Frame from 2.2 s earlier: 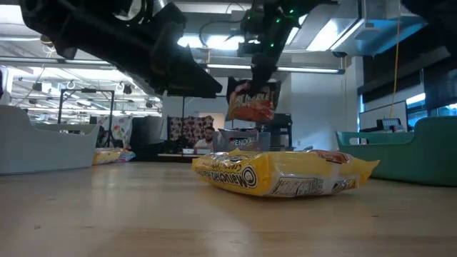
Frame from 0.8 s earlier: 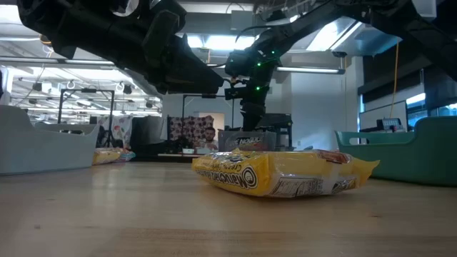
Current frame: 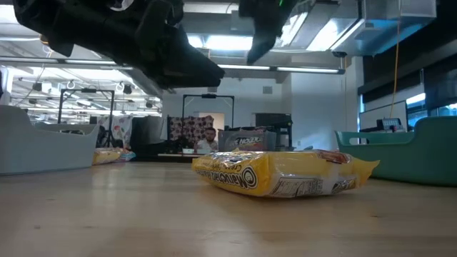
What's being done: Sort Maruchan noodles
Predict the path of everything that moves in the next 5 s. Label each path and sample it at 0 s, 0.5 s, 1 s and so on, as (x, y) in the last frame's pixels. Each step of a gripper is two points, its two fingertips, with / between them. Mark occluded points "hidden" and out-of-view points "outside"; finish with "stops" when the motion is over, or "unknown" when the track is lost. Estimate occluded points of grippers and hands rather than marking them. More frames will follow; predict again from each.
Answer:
black Fire Noodle packet: hidden hidden hidden hidden hidden hidden (348, 172) (347, 172) (348, 173) (359, 173) (360, 173)
yellow Maruchan ramen packet: (283, 173) (283, 173) (283, 173) (283, 173) (283, 173) (264, 173) (245, 173) (234, 173) (215, 174) (166, 174) (160, 176)
robot's left gripper: (220, 81)/(223, 74) (218, 77)/(220, 68) (219, 73)/(222, 63) (214, 66)/(215, 50) (215, 63)/(216, 46) (216, 63)/(217, 46) (257, 68)/(263, 54) (277, 124)/(286, 119) (278, 155)/(285, 145) (266, 111)/(266, 100) (289, 104)/(294, 101)
robot's right gripper: (249, 57)/(249, 62) (303, 1)/(293, 22) (454, 25)/(428, 53) outside outside outside/(423, 170) (361, 135)/(341, 140) (410, 140)/(386, 134) (353, 152)/(347, 143) (359, 116)/(351, 112) (404, 121)/(410, 137)

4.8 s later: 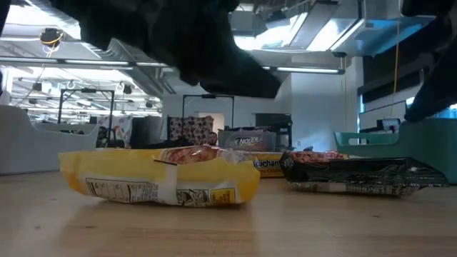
black Fire Noodle packet: (360, 173) (360, 173) (358, 167) (359, 165) (364, 171) (361, 171) (344, 161) (339, 160) (343, 165) (342, 167) (338, 164)
robot's left gripper: (274, 95)/(277, 89) (287, 144)/(294, 148) (279, 163)/(285, 169) (279, 163)/(286, 168) (280, 152)/(286, 155) (283, 145)/(291, 145) (277, 161)/(284, 164) stops
robot's right gripper: (410, 106)/(406, 120) (394, 138)/(404, 151) (404, 149)/(412, 158) (363, 132)/(378, 150) (370, 142)/(380, 160) (414, 130)/(403, 136) (399, 141)/(389, 141) (354, 108)/(364, 124) (358, 118)/(368, 133) (345, 129)/(361, 154) (333, 127)/(346, 148)

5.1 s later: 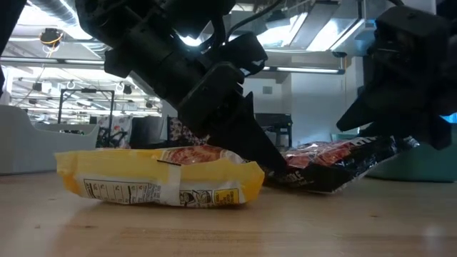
black Fire Noodle packet: (338, 163) (332, 163) (341, 170) (338, 163) (335, 157) (333, 153) (332, 151) (332, 151) (327, 150) (320, 100) (299, 46)
yellow Maruchan ramen packet: (159, 176) (159, 176) (159, 176) (158, 176) (158, 176) (157, 176) (155, 176) (154, 176) (136, 177) (131, 178) (131, 178)
robot's left gripper: (276, 162)/(283, 165) (273, 148)/(279, 150) (270, 131)/(277, 131) (266, 157)/(273, 160) (263, 170)/(269, 175) (262, 171)/(268, 177) (262, 172)/(267, 178) (262, 172)/(268, 177) (263, 157)/(268, 161) (217, 101)/(208, 97) (204, 55)/(193, 39)
robot's right gripper: (334, 128)/(344, 145) (341, 137)/(343, 141) (351, 147)/(352, 149) (359, 143)/(362, 159) (368, 120)/(367, 143) (374, 117)/(375, 142) (345, 113)/(357, 139) (312, 136)/(328, 163) (311, 135)/(317, 147) (311, 82)/(313, 95) (287, 29)/(288, 39)

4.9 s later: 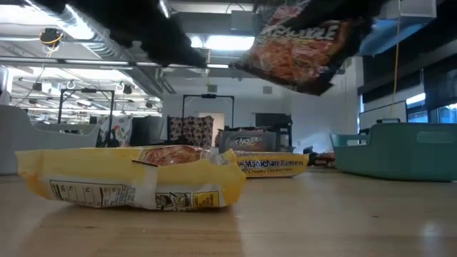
black Fire Noodle packet: (303, 46) (278, 47) (263, 55) (253, 95) (254, 122) (255, 140) (255, 145) stops
robot's left gripper: (203, 61)/(192, 47) (202, 53)/(194, 38) (204, 83)/(204, 77) (206, 88)/(207, 84) (208, 84)/(209, 81) stops
robot's right gripper: (291, 29)/(292, 40) (268, 36)/(271, 41) (258, 41)/(259, 42) (247, 85)/(247, 86) (250, 115)/(249, 116) (248, 126)/(247, 126) (246, 120)/(246, 118) (285, 86)/(290, 87) (322, 125)/(331, 125) (340, 151)/(342, 151) (317, 152)/(317, 152)

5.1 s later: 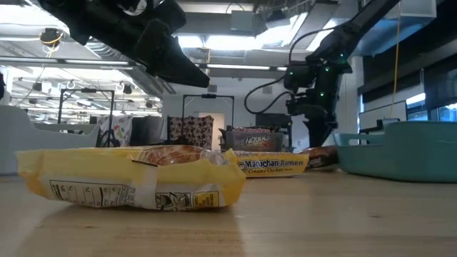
black Fire Noodle packet: (323, 158) (317, 158) (306, 158) (299, 158) (301, 159) (305, 160) (316, 160) (314, 157) (299, 148) (318, 160) (329, 159)
yellow Maruchan ramen packet: (266, 164) (266, 164) (260, 164) (248, 164) (225, 162) (199, 163) stops
teal plastic basket: (408, 151) (420, 151) stops
robot's left gripper: (208, 85)/(209, 82) (208, 85)/(209, 81) (228, 104)/(232, 97) (234, 145)/(240, 143) (193, 146)/(199, 149) (204, 118)/(214, 117) (264, 122)/(272, 118) (277, 152)/(286, 152) (273, 140)/(283, 137) (269, 134)/(280, 134) (275, 161)/(285, 165)
robot's right gripper: (311, 153)/(311, 153) (305, 154)/(305, 155) (286, 149)/(286, 150) (282, 126)/(282, 127) (301, 143)/(301, 143) (291, 140)/(290, 140) (314, 105)/(314, 106) (331, 129)/(332, 134) (314, 113)/(315, 126) (311, 129)/(316, 146) (343, 125)/(351, 145)

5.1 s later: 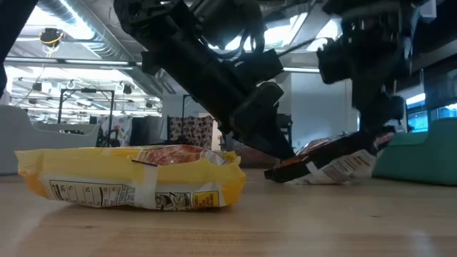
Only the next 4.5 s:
black Fire Noodle packet: (332, 158) (321, 161) (313, 163) (307, 163) (310, 160) (316, 155) (323, 157) (332, 162) stops
robot's left gripper: (274, 162)/(284, 166) (278, 132)/(286, 135) (279, 157)/(284, 160) (271, 122)/(277, 122) (264, 159)/(270, 165) (263, 162)/(269, 168) (264, 160)/(271, 165) (270, 155)/(280, 158) (272, 153)/(282, 155) (249, 134)/(255, 136)
robot's right gripper: (354, 109)/(362, 136) (363, 78)/(359, 107) (368, 150)/(360, 157) (345, 107)/(343, 116) (323, 127)/(333, 146) (326, 115)/(335, 143) (321, 109)/(332, 144) (316, 122)/(338, 157) (323, 151)/(341, 181) (321, 146)/(323, 155)

